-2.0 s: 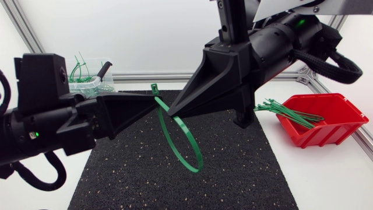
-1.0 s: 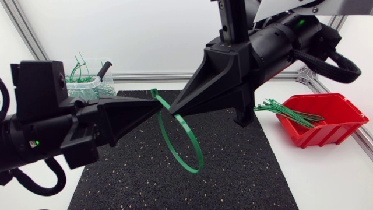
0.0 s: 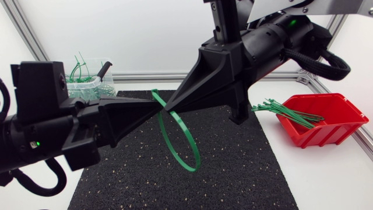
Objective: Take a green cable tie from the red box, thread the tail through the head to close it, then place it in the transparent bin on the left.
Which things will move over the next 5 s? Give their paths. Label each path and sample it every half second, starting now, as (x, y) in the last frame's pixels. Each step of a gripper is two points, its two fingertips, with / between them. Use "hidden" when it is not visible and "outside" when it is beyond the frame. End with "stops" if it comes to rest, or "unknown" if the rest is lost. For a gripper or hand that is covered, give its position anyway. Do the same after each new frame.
green cable tie: (177, 131) (176, 130) (176, 128) (175, 129) (174, 129) (174, 128) (170, 124) (164, 121) (163, 119) (161, 119) (159, 120)
left gripper: (164, 104)/(163, 108) (163, 104)/(162, 107) (162, 103)/(160, 107) (161, 103)/(160, 107) (161, 103)/(160, 107) (161, 102)/(160, 107) (159, 101)/(158, 105) (154, 100)/(153, 104) stops
right gripper: (164, 109)/(168, 113) (166, 106)/(170, 110) (168, 104)/(172, 108) (166, 107)/(169, 111) (164, 109)/(167, 113) (164, 106)/(168, 110) (157, 98)/(160, 102) (148, 97)/(152, 101) (148, 96)/(151, 100) (145, 94)/(148, 97) (140, 92)/(143, 94)

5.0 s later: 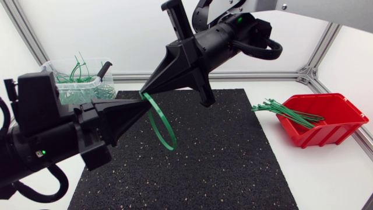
green cable tie: (159, 120) (163, 121) (163, 121) (163, 121) (163, 121) (163, 120) (163, 120) (156, 110) (160, 116) (161, 123) (120, 85)
left gripper: (152, 102)/(151, 106) (153, 104)/(152, 109) (154, 102)/(153, 106) (154, 102)/(153, 106) (154, 101)/(153, 105) (154, 101)/(153, 105) (154, 100)/(153, 104) (148, 98)/(147, 102) (153, 105)/(151, 109) (156, 110)/(155, 114) (114, 75)/(112, 78)
right gripper: (140, 92)/(143, 94) (140, 94)/(143, 98) (161, 78)/(171, 92) (140, 80)/(148, 94) (138, 83)/(144, 93) (136, 85)/(140, 92) (134, 88)/(136, 90) (124, 90)/(127, 93) (134, 99)/(137, 104) (175, 122)/(185, 127) (223, 121)/(236, 122)

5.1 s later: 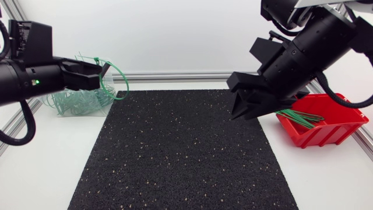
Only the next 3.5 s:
green cable tie: (110, 76) (59, 27) (74, 66) (76, 79) stops
left gripper: (103, 67)/(101, 70) (49, 19)/(47, 21) (58, 56)/(68, 56) (43, 42)/(64, 42) (31, 53)/(59, 54) (22, 74)/(56, 76) (26, 99)/(60, 102) (38, 128)/(71, 129)
right gripper: (231, 119)/(245, 120) (249, 116)/(256, 118) (253, 121)/(260, 123) (259, 114)/(269, 116) (278, 119)/(296, 121) (300, 130)/(328, 130) (309, 130)/(336, 131) (309, 125)/(330, 125)

